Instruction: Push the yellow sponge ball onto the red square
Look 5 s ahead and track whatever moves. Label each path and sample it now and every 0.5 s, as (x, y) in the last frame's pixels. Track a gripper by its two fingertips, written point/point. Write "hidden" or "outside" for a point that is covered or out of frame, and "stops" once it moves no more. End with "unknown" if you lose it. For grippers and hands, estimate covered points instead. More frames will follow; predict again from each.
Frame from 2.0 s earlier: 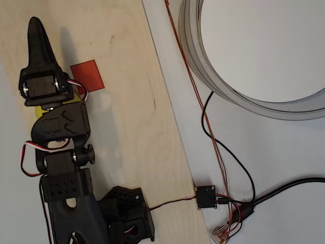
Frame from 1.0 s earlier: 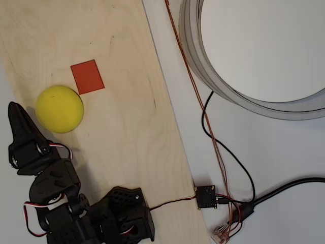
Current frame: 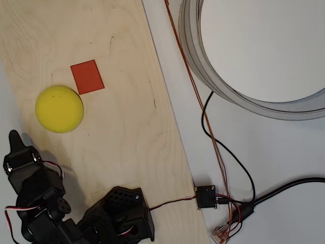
gripper: (15, 135)/(14, 132) (22, 130)/(21, 126) (31, 126)/(31, 123) (31, 124)/(31, 121) (29, 119)/(29, 116) (37, 109)/(37, 106) (46, 99)/(46, 97) (50, 92)/(50, 90) (53, 75)/(53, 74) (55, 64)/(55, 62) (50, 99)/(50, 98)

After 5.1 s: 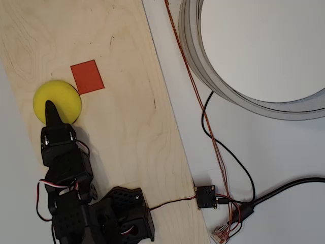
yellow sponge ball: (57, 104) (57, 104) (57, 103) (56, 100) (56, 92) (56, 86) (56, 85) (56, 84) (56, 84) (57, 84) (62, 81)
gripper: (50, 102)/(50, 101) (51, 114)/(51, 112) (50, 117)/(50, 116) (47, 108)/(47, 107) (47, 93)/(47, 91) (49, 85)/(50, 83) (51, 78)/(52, 76) (34, 85)/(34, 83) (23, 98)/(23, 96) (25, 95)/(26, 93) (34, 91)/(35, 89)

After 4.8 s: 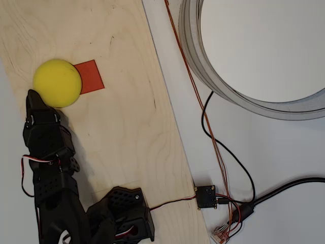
yellow sponge ball: (57, 83) (70, 78) (75, 76) (79, 75) (84, 74) stops
gripper: (30, 93)/(30, 91) (41, 86)/(42, 85) (46, 83)/(46, 82) (53, 80)/(53, 79) (56, 80)/(57, 79) (51, 79)/(51, 78) (55, 71)/(56, 70) (63, 44)/(63, 42) (70, 33)/(70, 31) (72, 37)/(73, 35) (71, 39)/(72, 37)

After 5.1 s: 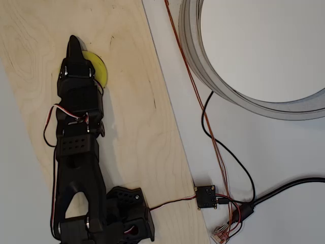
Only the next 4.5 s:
gripper: (72, 40)/(72, 38) (72, 46)/(72, 44) (71, 39)/(72, 37) (45, 26)/(44, 24) (29, 29)/(21, 23) (27, 33)/(27, 33) (10, 46)/outside (16, 46)/(16, 46) (20, 49)/(3, 55) (29, 48)/(29, 48)

